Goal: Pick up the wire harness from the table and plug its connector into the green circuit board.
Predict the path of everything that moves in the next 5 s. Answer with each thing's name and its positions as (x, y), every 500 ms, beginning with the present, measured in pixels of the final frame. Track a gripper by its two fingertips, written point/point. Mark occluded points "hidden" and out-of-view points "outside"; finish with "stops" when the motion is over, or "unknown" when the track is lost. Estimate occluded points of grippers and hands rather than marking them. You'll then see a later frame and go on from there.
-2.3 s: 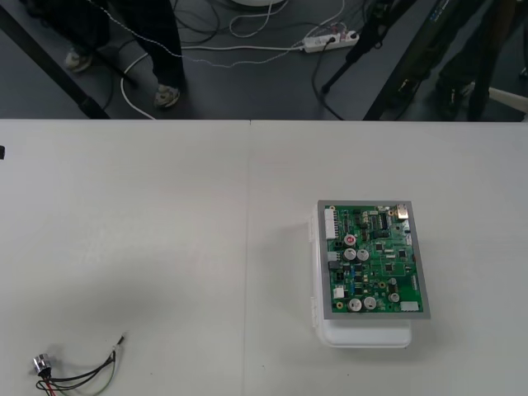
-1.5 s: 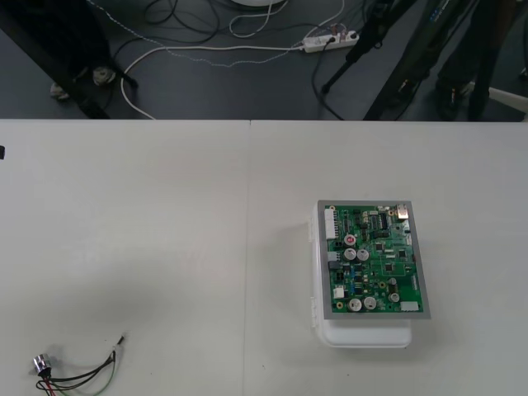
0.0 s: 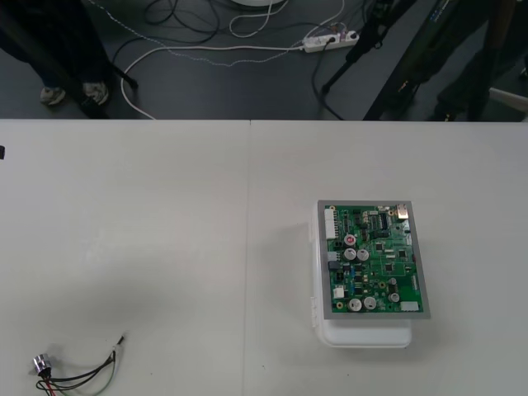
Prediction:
robot's left gripper: outside outside outside/(0, 177) outside outside outside outside/(2, 254) outside/(10, 283) outside/(23, 324) outside/(34, 353) (1, 391)/(46, 350)
robot's right gripper: outside outside outside outside outside/(526, 175) outside outside outside (507, 229)/(493, 164) (499, 235)/(484, 170) (481, 239)/(466, 175)

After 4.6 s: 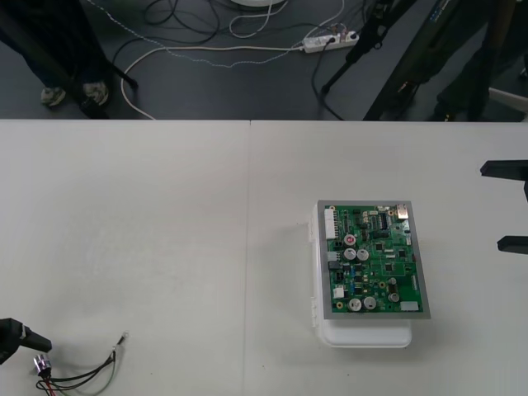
wire harness: (73, 375) (73, 375) (73, 375) (73, 375) (73, 375) (73, 375) (72, 377) (71, 375) (68, 366) (62, 348) (60, 315)
robot's left gripper: outside/(37, 353) (1, 394)/(46, 352) (13, 393)/(54, 352) (15, 387)/(55, 347) (20, 387)/(60, 348) (28, 382)/(45, 366) (29, 381)/(43, 368) (25, 378)/(39, 365) (22, 365)/(35, 351) (12, 349)/(24, 334) (7, 324)/(19, 307)
robot's right gripper: (499, 234)/(483, 169) (479, 241)/(464, 176) (482, 251)/(461, 176) (491, 254)/(468, 177) (489, 260)/(474, 180) (491, 265)/(476, 185) (496, 261)/(482, 182) (500, 257)/(488, 178) (502, 255)/(489, 177) (503, 254)/(490, 177) (509, 252)/(490, 177)

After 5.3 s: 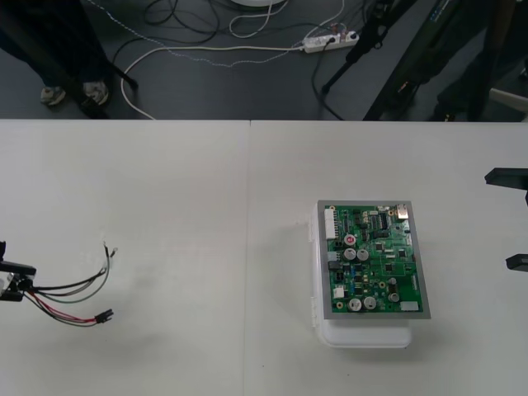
wire harness: (61, 290) (73, 238) (89, 195) (119, 178) (143, 192) (165, 227) (187, 254) (204, 253) (214, 250) (222, 263) (224, 266)
robot's left gripper: (14, 297)/(24, 279) (23, 256)/(31, 237) (40, 209)/(45, 188) (72, 200)/(79, 179) (86, 216)/(98, 192) (98, 248)/(115, 223) (117, 283)/(137, 258) (133, 285)/(155, 260) (142, 284)/(164, 265) (150, 304)/(173, 294) (147, 306)/(171, 297)

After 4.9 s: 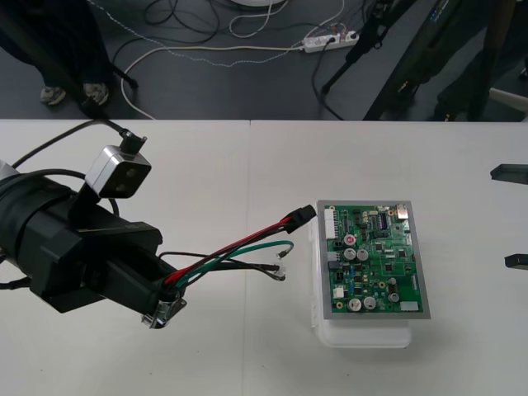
robot's left gripper: (148, 306)/(172, 296) (144, 307)/(169, 298) (143, 308)/(168, 300) (140, 306)/(166, 298) stops
robot's right gripper: (508, 250)/(495, 173) (508, 250)/(495, 173) (501, 241)/(486, 165) (471, 247)/(449, 171) (445, 246)/(416, 170) (429, 239)/(392, 166) (394, 235)/(362, 160) (369, 231)/(339, 152) (349, 226)/(318, 144) (333, 246)/(294, 162) (307, 227)/(271, 140)

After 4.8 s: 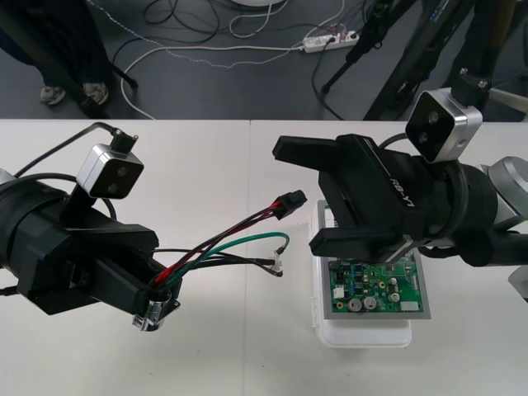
wire harness: (218, 262) (218, 262) (218, 262) (218, 262) (218, 262) (219, 263) (220, 261) (227, 257) (223, 251) (236, 230) (318, 223)
robot's left gripper: (138, 305)/(164, 297) (138, 305)/(165, 297) (138, 305)/(165, 297) (138, 305)/(165, 297) (138, 305)/(165, 297) (139, 305)/(165, 297) (137, 305)/(166, 297) (105, 314)/(187, 290) (99, 304)/(182, 279) (67, 268)/(153, 240) (54, 259)/(135, 223)
robot's right gripper: (314, 233)/(278, 149) (317, 237)/(272, 149) (334, 264)/(272, 167) (337, 261)/(272, 165) (326, 244)/(278, 173) (299, 202)/(294, 194) (298, 200)/(293, 191) (298, 198)/(292, 190) (301, 198)/(296, 190) (328, 190)/(323, 182) (360, 184)/(356, 176)

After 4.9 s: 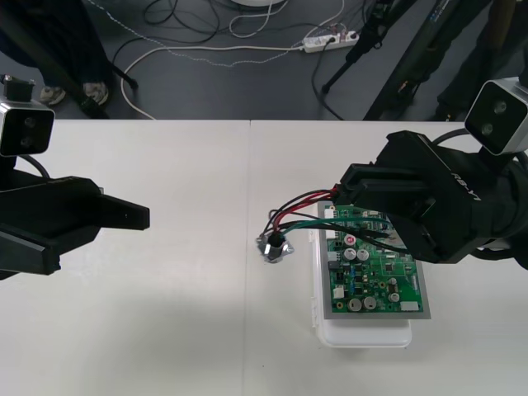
wire harness: (316, 225) (326, 213) (332, 202) (319, 203) (305, 211) (293, 217) (287, 221) (284, 219) (283, 218) stops
robot's left gripper: (53, 261)/(138, 225) (51, 243)/(122, 204) (67, 220)/(112, 175) (98, 186)/(133, 142) (150, 173)/(176, 129) (184, 197)/(206, 142) (213, 216)/(233, 155) (241, 228)/(259, 165) (253, 234)/(271, 165) (257, 234)/(276, 164) (258, 236)/(278, 164)
robot's right gripper: (355, 186)/(350, 178) (373, 177)/(370, 170) (374, 166)/(373, 159) (348, 174)/(348, 167) (331, 180)/(332, 172) (311, 189)/(311, 182) (300, 193)/(301, 185) (295, 192)/(295, 185) (294, 189)/(295, 182) stops

